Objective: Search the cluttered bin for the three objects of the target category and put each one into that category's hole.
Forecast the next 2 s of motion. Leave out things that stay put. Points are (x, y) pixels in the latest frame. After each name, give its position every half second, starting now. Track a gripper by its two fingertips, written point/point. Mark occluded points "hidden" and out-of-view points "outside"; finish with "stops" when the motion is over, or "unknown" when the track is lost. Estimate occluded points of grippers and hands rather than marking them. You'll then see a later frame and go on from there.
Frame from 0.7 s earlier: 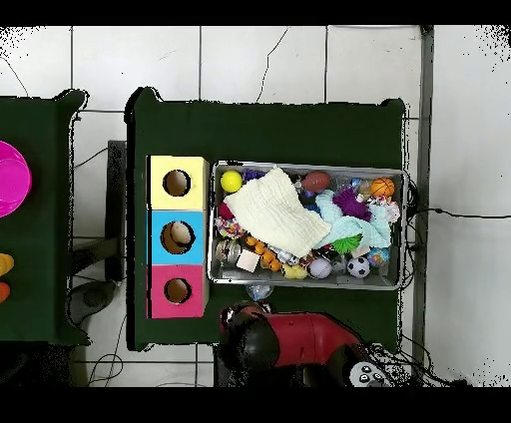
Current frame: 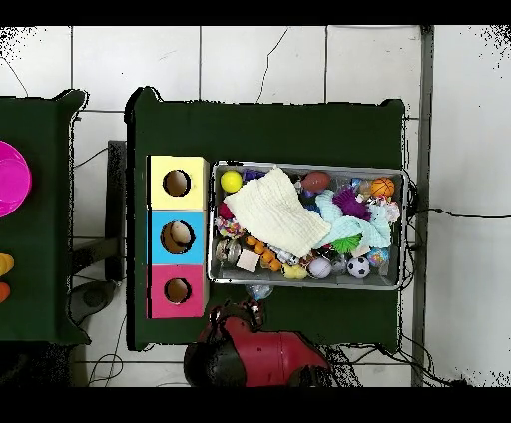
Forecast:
robot gripper: (228, 302)/(251, 299) (239, 292)/(261, 288) (243, 286)/(266, 285) (253, 273)/(277, 276) (253, 271)/(277, 274)

